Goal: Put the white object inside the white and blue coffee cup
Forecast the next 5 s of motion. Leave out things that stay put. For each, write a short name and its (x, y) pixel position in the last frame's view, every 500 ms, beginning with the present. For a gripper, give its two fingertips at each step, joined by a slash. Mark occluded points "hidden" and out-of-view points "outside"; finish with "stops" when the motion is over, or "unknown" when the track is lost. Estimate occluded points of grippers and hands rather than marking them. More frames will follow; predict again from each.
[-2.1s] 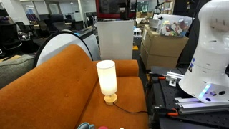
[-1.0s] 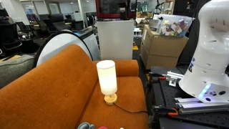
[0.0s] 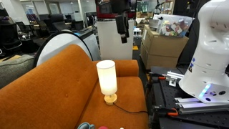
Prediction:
gripper: (126, 38)/(124, 42) (126, 43)/(125, 49) (128, 58)/(130, 65) (127, 57)/(129, 64) (122, 64)/(124, 72) (121, 77)/(125, 86) (121, 77)/(124, 86) (119, 86)/(123, 96) (116, 91)/(119, 101) (117, 92)/(120, 102) (117, 101)/(121, 111)

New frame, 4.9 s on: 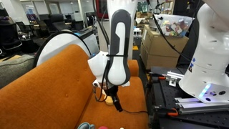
gripper: (117, 100)/(121, 110) (116, 101)/(120, 112) (116, 104)/(120, 115) (118, 115)/(123, 126) (119, 117)/(124, 128) (118, 121)/outside (117, 123)/outside (120, 124)/outside (120, 125)/outside (121, 127)/outside (121, 128)/outside

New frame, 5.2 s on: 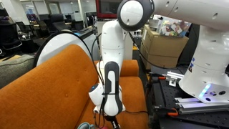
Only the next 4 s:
small white object: (118, 127) (109, 123) hidden hidden hidden hidden hidden hidden hidden
gripper: (118, 127)/outside (110, 121)/(112, 126) (104, 116)/(105, 122) (106, 127)/outside outside outside outside (99, 115)/outside (98, 109)/(102, 123)

